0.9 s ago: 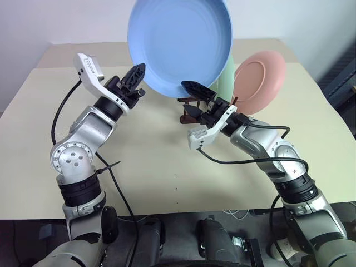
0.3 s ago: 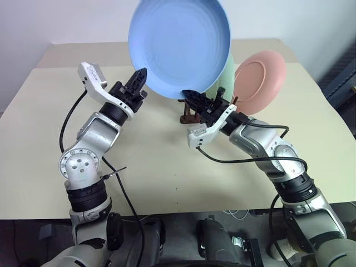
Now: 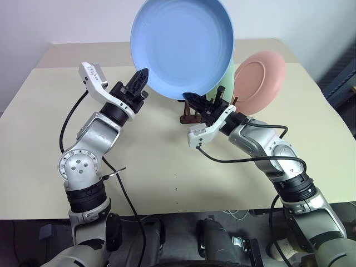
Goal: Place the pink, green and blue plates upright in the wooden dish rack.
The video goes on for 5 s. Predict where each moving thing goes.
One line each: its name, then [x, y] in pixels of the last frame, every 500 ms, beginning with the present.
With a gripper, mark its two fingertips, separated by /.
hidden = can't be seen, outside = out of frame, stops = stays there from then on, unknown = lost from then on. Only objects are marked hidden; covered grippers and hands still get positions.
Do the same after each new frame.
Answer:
blue plate: [182, 47] [189, 44] [199, 11] [198, 15] [191, 31] [193, 49] [195, 66] [193, 74] [192, 83] [193, 76] [191, 80]
left gripper: [147, 68]/[146, 71] [158, 63]/[151, 66] [135, 94]/[117, 85] [138, 105]/[122, 90] [141, 116]/[127, 96] [143, 119]/[129, 97] [146, 122]/[132, 99] [143, 118]/[128, 96] [141, 115]/[126, 93] [141, 115]/[126, 93] [143, 113]/[129, 91]
right gripper: [183, 94]/[184, 96] [184, 92]/[185, 95] [187, 68]/[188, 72] [197, 30]/[197, 33] [199, 11]/[198, 14] [198, 35]/[197, 38] [197, 57]/[197, 60] [195, 65]/[194, 68] [191, 71]/[191, 74] [191, 47]/[192, 50] [195, 27]/[199, 29]

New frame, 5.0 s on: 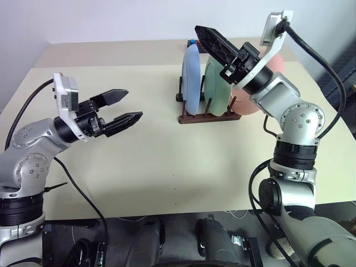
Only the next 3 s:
pink plate: [257, 83] [257, 83] [257, 83] [255, 82] [249, 81] [245, 80] [243, 80]
right gripper: [195, 27]/[199, 29] [227, 26]/[241, 25] [284, 30]/[292, 29] [292, 61]/[295, 60] [270, 62]/[270, 64] [271, 47]/[270, 50] [273, 27]/[271, 30]

